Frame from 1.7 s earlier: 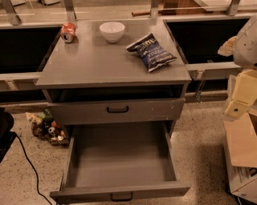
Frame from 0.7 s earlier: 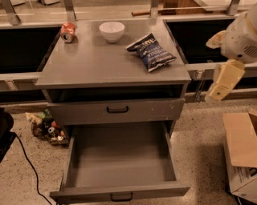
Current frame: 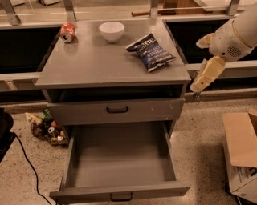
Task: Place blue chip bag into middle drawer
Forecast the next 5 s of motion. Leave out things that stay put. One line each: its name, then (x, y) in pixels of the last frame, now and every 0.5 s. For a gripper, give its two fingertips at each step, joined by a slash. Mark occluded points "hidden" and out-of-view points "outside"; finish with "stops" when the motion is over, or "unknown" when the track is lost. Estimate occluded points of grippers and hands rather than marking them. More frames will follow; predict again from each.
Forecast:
blue chip bag: (151, 52) (151, 52) (151, 52) (151, 52) (151, 52) (151, 52) (151, 52) (150, 51) (150, 48) (151, 45) (149, 43)
robot gripper: (193, 89)/(197, 44) (190, 86)/(195, 42) (186, 83)/(192, 40) (180, 73)/(188, 35) (171, 67)/(184, 32) (165, 65)/(178, 34) (160, 64)/(171, 38) (155, 63)/(164, 44) (155, 59)/(161, 45) (156, 54)/(161, 41) (157, 54)/(162, 40)

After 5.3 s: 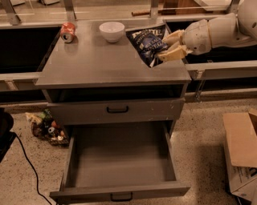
blue chip bag: (148, 44) (136, 56) (120, 76) (119, 88) (119, 100) (120, 117) (124, 137) (124, 138) (124, 141) (123, 147) (124, 150)
robot gripper: (157, 56)/(163, 40) (149, 68)/(151, 51) (138, 86)/(135, 69) (136, 99)/(134, 81) (136, 110)/(133, 93) (137, 126)/(134, 111) (138, 146)/(137, 131) (137, 147)/(136, 133) (136, 150)/(135, 137) (133, 155)/(134, 143) (132, 158)/(133, 146)

